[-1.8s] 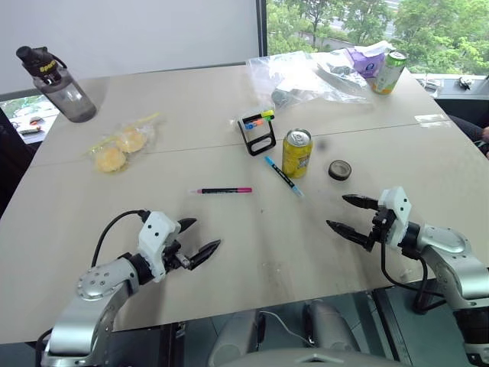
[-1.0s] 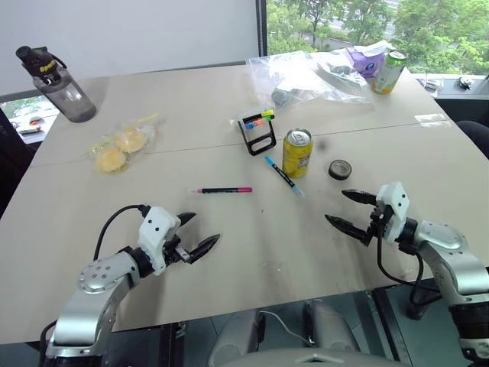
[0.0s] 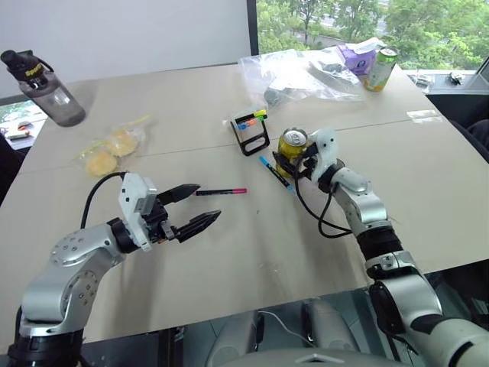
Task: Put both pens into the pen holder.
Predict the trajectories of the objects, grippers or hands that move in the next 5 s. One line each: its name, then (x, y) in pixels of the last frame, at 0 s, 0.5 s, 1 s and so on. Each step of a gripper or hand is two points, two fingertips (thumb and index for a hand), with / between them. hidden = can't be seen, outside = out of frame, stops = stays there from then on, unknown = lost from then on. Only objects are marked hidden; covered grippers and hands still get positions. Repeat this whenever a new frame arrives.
yellow soda can: (291, 153) (289, 152) (337, 122) (441, 137) (441, 138) (449, 142) (456, 145) stops
black pen with blue cap: (279, 177) (265, 183) (256, 193) (247, 194) (248, 194) (248, 194) (254, 193) stops
left gripper: (200, 186)/(222, 211) (199, 185)/(220, 210) (205, 180)/(226, 206) (209, 180)/(229, 206) (208, 180)/(229, 206) (207, 180)/(228, 206) (209, 182)/(228, 209) stops
right gripper: (298, 138)/(273, 152) (295, 138)/(270, 150) (344, 112)/(321, 119) (448, 120)/(426, 127) (448, 119)/(426, 127) (471, 79)/(443, 70) (332, 151)/(313, 172) (339, 158)/(322, 176) (336, 153)/(322, 167) (338, 161)/(328, 168) (338, 159)/(325, 171)
person's hand: outside (478, 105)/(481, 112) (410, 72)/(406, 69) (393, 64)/(389, 60) (443, 25)/(439, 32) outside outside outside outside outside outside

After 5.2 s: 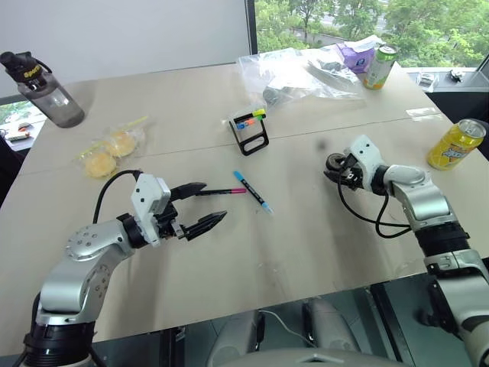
black tape roll: (336, 163) (340, 159) (357, 143) (392, 135) (394, 137) (395, 138) (400, 139) (400, 140) (400, 140) (398, 139) (395, 138)
black pen with pink cap: (215, 192) (215, 192) (215, 192) (213, 193) (215, 192) (215, 192) (218, 191) (219, 190) (219, 190) (242, 172) (258, 166)
left gripper: (206, 184)/(227, 211) (206, 184)/(227, 212) (208, 182)/(228, 210) (211, 175)/(232, 204) (203, 184)/(226, 210) (196, 193)/(219, 216) (198, 182)/(219, 205) (201, 172)/(218, 196) (218, 187)/(220, 193) (240, 171)/(242, 177) (257, 167)/(258, 172)
right gripper: (338, 159)/(324, 172) (338, 156)/(333, 163) (358, 140)/(352, 145) (393, 131)/(383, 136) (348, 153)/(337, 168) (312, 173)/(300, 192) (305, 176)/(293, 198) (325, 180)/(313, 202) (342, 181)/(328, 203) (318, 160)/(302, 176) (279, 147)/(266, 155)

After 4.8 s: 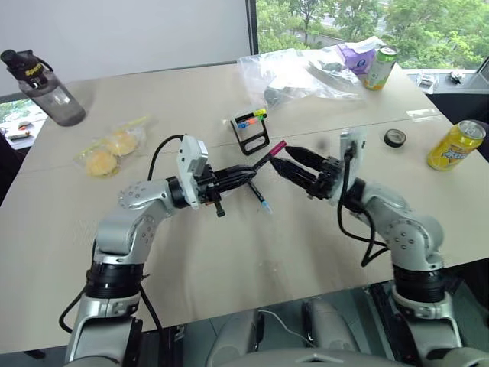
yellow soda can: (455, 145) (455, 145) (455, 144) (454, 144) (451, 143) (445, 141) stops
black pen with pink cap: (256, 167) (261, 164) (267, 156) (303, 80) (274, 79) (275, 97) (280, 103) (271, 99) (257, 85) (255, 85) (259, 89)
left gripper: (254, 167)/(256, 173) (260, 167)/(261, 172) (258, 162)/(273, 184) (202, 147)/(231, 167) (185, 151)/(217, 166) (184, 155)/(215, 170) (187, 161)/(219, 175) (188, 162)/(220, 176) (187, 159)/(219, 173) stops
right gripper: (285, 147)/(269, 158) (271, 148)/(261, 151) (274, 138)/(268, 141) (313, 64)/(306, 64) (282, 64)/(276, 62) (283, 87)/(277, 85) (292, 93)/(285, 90) (285, 88)/(279, 85) (270, 73)/(264, 70) (268, 72)/(262, 69) (272, 77)/(266, 74)

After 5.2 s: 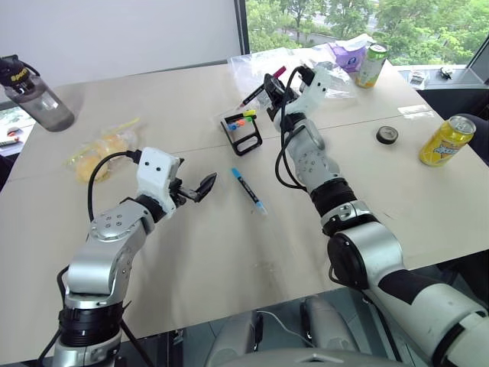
yellow soda can: (447, 141) (446, 141) (446, 141) (438, 145) (429, 149) (420, 151) (423, 153) (426, 156) (434, 160) (439, 161) (454, 158)
black tape roll: (387, 135) (387, 135) (387, 135) (381, 140) (375, 145) (368, 148) (371, 150) (374, 151) (380, 155) (385, 155) (397, 150)
black pen with pink cap: (260, 89) (259, 96) (239, 117) (236, 123) (233, 130) (229, 135) (233, 136) (235, 137) (242, 137) (246, 134) (251, 128)
black pen with blue cap: (249, 192) (249, 192) (249, 192) (248, 195) (246, 197) (244, 201) (246, 200) (247, 198) (246, 193) (249, 177) (249, 133)
left gripper: (184, 159)/(216, 173) (184, 159)/(216, 173) (184, 158)/(216, 172) (184, 154)/(217, 169) (185, 150)/(218, 165) (186, 155)/(217, 171) (178, 194)/(205, 212) (190, 192)/(216, 207) (229, 174)/(248, 178) (245, 164)/(252, 165) (254, 124)/(260, 130)
right gripper: (273, 77)/(267, 74) (273, 83)/(267, 80) (282, 96)/(259, 78) (268, 118)/(246, 115) (254, 141)/(233, 152) (245, 167)/(226, 189) (256, 196)/(243, 211) (258, 201)/(254, 206) (260, 200)/(256, 206) (277, 192)/(270, 200) (343, 168)/(326, 181)

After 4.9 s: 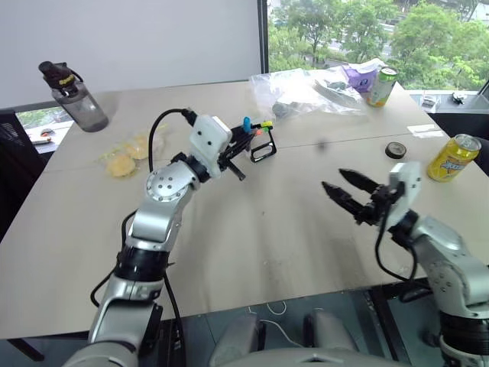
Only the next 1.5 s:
black pen with blue cap: (247, 135) (259, 129) (252, 126) (249, 126)
left gripper: (249, 126)/(255, 132) (275, 117)/(277, 123) (265, 104)/(278, 132) (258, 105)/(278, 136)
right gripper: (338, 169)/(322, 182) (362, 165)/(343, 178) (371, 164)/(351, 179) (368, 167)/(349, 183)

